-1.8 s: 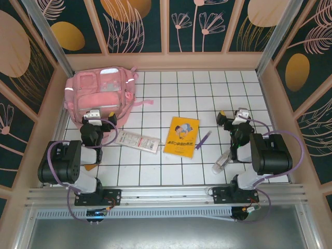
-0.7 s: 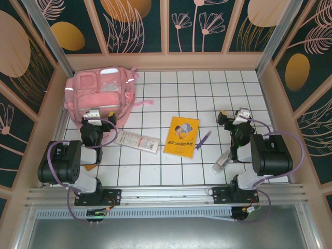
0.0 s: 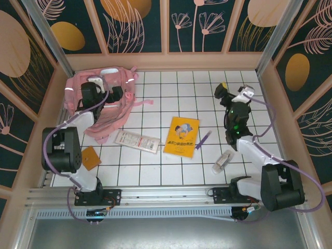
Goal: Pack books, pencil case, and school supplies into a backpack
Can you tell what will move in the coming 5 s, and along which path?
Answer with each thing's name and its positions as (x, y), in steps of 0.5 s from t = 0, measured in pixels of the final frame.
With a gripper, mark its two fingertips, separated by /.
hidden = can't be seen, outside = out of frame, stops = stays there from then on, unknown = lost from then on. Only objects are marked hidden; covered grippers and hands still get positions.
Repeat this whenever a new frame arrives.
pink backpack: (100, 101) (100, 101) (119, 101) (146, 98) (159, 95) (158, 95) (157, 95) (158, 96) (160, 96) stops
flat white pencil case package: (138, 142) (138, 142) (144, 146) (151, 150) (154, 152) stops
left gripper: (120, 89)/(122, 94) (122, 95)/(123, 100) (137, 94)/(138, 97) (159, 91)/(160, 95) (172, 93)/(171, 100) (174, 102)/(172, 107) (172, 106)/(171, 107) (169, 100)/(169, 101) (167, 96)/(167, 97) stops
right gripper: (220, 84)/(224, 84) (212, 94)/(216, 89) (201, 95)/(204, 89) (193, 98)/(196, 92) (191, 105)/(193, 99) (191, 109)/(192, 103) (190, 111)/(191, 105) (183, 114)/(184, 108) (180, 115)/(181, 109) (183, 115)/(186, 107) (184, 114)/(190, 106)

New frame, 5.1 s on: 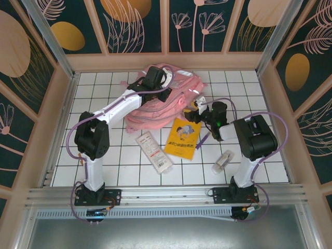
pink backpack: (162, 96) (163, 96) (163, 96) (163, 96) (163, 96) (164, 95) (165, 95) (169, 95) (170, 95) (170, 95) (167, 96)
left gripper: (169, 95)/(169, 96) (169, 94)/(169, 95) (169, 93)/(168, 94) (168, 93)/(168, 94) (168, 93)/(168, 94) (169, 92)/(169, 93) (171, 90)/(171, 91) (173, 93)/(173, 94) (175, 95)/(174, 98) (177, 91)/(175, 98) (160, 103)/(160, 110)
right gripper: (184, 112)/(189, 107) (184, 108)/(186, 106) (186, 106)/(190, 102) (190, 107)/(195, 103) (187, 109)/(190, 106) (178, 114)/(179, 112) (163, 119)/(165, 117) (177, 132)/(179, 119) (178, 125)/(182, 112) (174, 117)/(178, 109) (172, 115)/(173, 109)

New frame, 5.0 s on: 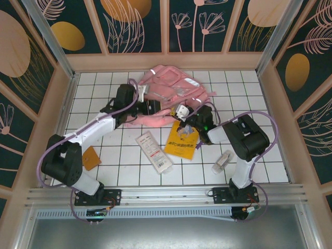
pink backpack: (167, 96) (165, 96) (163, 96) (162, 97) (162, 98) (164, 98) (167, 98) (172, 98) (179, 100) (183, 100) (182, 102)
left gripper: (160, 103)/(160, 110) (162, 113)/(162, 120) (164, 122)/(164, 128) (160, 123)/(160, 130) (157, 124)/(157, 128) (153, 123)/(153, 125) (149, 121)/(149, 122) (144, 116)/(144, 117) (139, 108)/(139, 110) (149, 114)/(156, 123) (153, 117)/(156, 123)
right gripper: (172, 115)/(173, 109) (168, 113)/(170, 109) (165, 113)/(166, 111) (163, 115)/(164, 113) (163, 118)/(164, 116) (166, 120)/(167, 118) (172, 123)/(175, 116) (175, 123)/(178, 116) (175, 121)/(176, 118) (175, 122)/(176, 120) (173, 126)/(174, 123)

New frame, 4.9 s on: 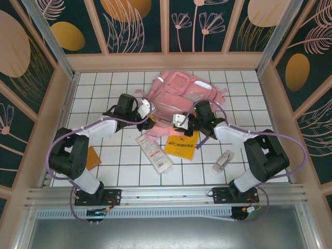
left gripper: (153, 116)/(155, 122) (157, 122)/(158, 128) (156, 119)/(160, 126) (158, 118)/(161, 126) (161, 123)/(161, 126) (161, 123)/(161, 125) (161, 120)/(161, 122) (151, 117)/(151, 118) (151, 116)/(151, 118) (153, 118)/(153, 120) (151, 119)/(151, 121)
right gripper: (173, 125)/(174, 122) (173, 128)/(174, 125) (173, 128)/(174, 125) (173, 128)/(174, 125) (172, 126)/(173, 124) (171, 125)/(172, 123) (171, 124)/(172, 122) (171, 126)/(172, 120) (164, 125)/(166, 118) (160, 125)/(162, 119) (160, 127)/(163, 119)

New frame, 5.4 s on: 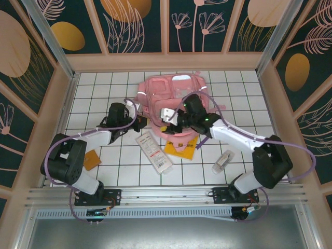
left gripper: (149, 120)/(149, 122) (148, 115)/(148, 118) (145, 112)/(149, 117) (150, 116)/(156, 122) (151, 114)/(155, 119) (156, 116)/(160, 121) (163, 121)/(167, 128) (163, 122)/(165, 126) (164, 122)/(166, 125) (156, 118)/(157, 120) (149, 113)/(150, 115)
right gripper: (160, 129)/(163, 119) (159, 126)/(160, 121) (163, 123)/(164, 120) (167, 123)/(168, 121) (170, 124)/(171, 122) (172, 125)/(173, 123) (173, 125)/(173, 122) (173, 124)/(173, 122) (172, 125)/(173, 123) (171, 125)/(172, 123) (173, 122)/(174, 119)

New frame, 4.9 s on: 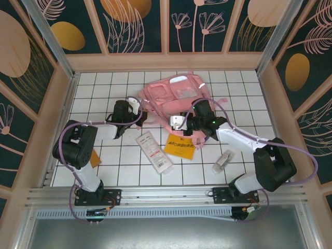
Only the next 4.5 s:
pink backpack: (178, 105) (177, 108) (177, 108) (178, 104) (165, 95) (154, 95) (142, 95) (131, 95) stops
left gripper: (147, 114)/(147, 115) (156, 112)/(159, 115) (177, 122)/(178, 129) (177, 117)/(178, 119) (165, 96)/(165, 98) (145, 89)/(145, 91) (135, 92)/(135, 94) (141, 94)/(138, 102) (167, 125)/(167, 131) (173, 126)/(172, 133)
right gripper: (171, 126)/(171, 123) (183, 109)/(185, 103) (220, 109)/(226, 103) (216, 110)/(222, 103) (197, 128)/(200, 121) (190, 133)/(192, 125) (190, 130)/(192, 122) (191, 129)/(193, 121) stops

